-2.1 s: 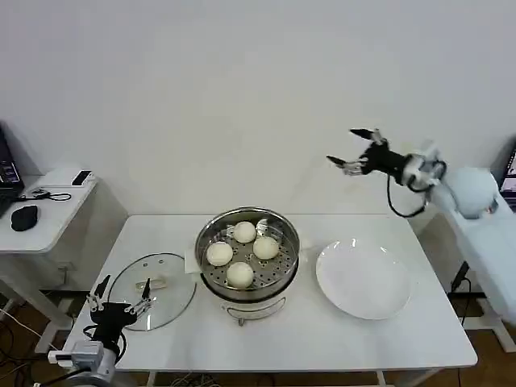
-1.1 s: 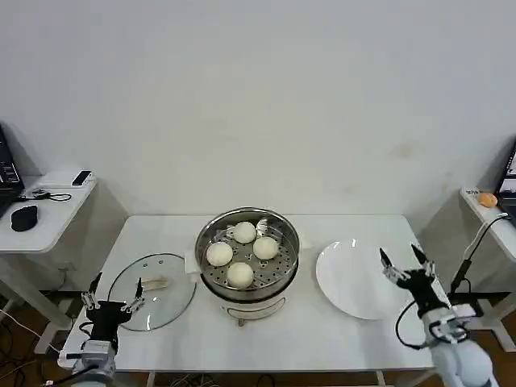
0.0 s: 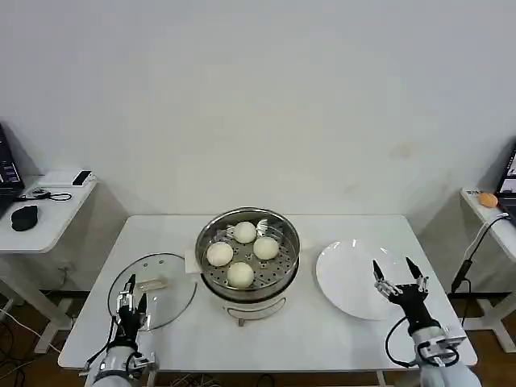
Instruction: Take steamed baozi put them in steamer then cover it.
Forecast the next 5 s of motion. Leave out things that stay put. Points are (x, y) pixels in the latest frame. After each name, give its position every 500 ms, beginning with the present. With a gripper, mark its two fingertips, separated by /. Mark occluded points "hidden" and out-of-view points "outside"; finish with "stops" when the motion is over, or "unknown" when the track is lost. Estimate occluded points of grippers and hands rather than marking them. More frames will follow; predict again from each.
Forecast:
glass lid with white handle: (152, 291) (152, 291) (152, 291) (152, 291) (152, 291) (150, 292) (136, 288) (126, 272) (118, 253) (149, 240) (193, 237)
robot's left gripper: (139, 277)/(149, 293) (145, 271)/(153, 287) (148, 263)/(155, 280) (145, 259)/(153, 275) (151, 267)/(151, 267) (152, 270)/(152, 270) (139, 267)/(139, 267) (116, 253)/(116, 253) (105, 226)/(105, 226) (145, 211)/(145, 211) (192, 211)/(192, 211)
robot's right gripper: (378, 256)/(406, 255) (382, 258)/(411, 257) (382, 262)/(411, 261) (381, 265)/(410, 264) (383, 266)/(412, 265) (383, 267)/(412, 266) (386, 260)/(414, 260) (385, 255)/(414, 254) (385, 254)/(414, 254) (388, 257)/(417, 256) (390, 255)/(420, 254)

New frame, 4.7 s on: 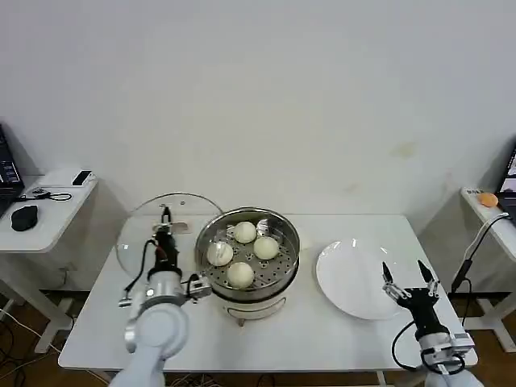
glass lid with white handle: (172, 237) (207, 237) (235, 238) (247, 243) (249, 248) stops
robot's left gripper: (167, 211)/(167, 211) (203, 209)/(203, 209) (233, 210)/(233, 210) (252, 215)/(252, 215) (255, 219)/(255, 219) (253, 221)/(253, 221) (254, 219)/(254, 219) (253, 222)/(253, 222) (251, 212)/(253, 233) (249, 214)/(253, 235) (246, 218)/(251, 241)

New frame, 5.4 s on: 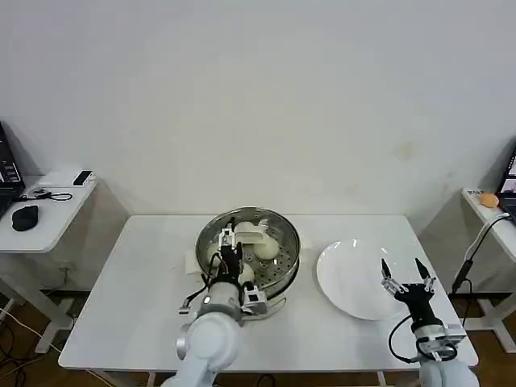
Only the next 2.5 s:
robot's left gripper: (241, 223)/(247, 246) (210, 216)/(224, 239) (161, 220)/(188, 238) (127, 257)/(159, 265) (119, 271)/(152, 274) (122, 279)/(155, 281)
robot's right gripper: (387, 256)/(416, 255) (381, 256)/(410, 256) (375, 257)/(402, 257) (365, 264)/(392, 264) (365, 271)/(393, 271) (373, 269)/(401, 269)

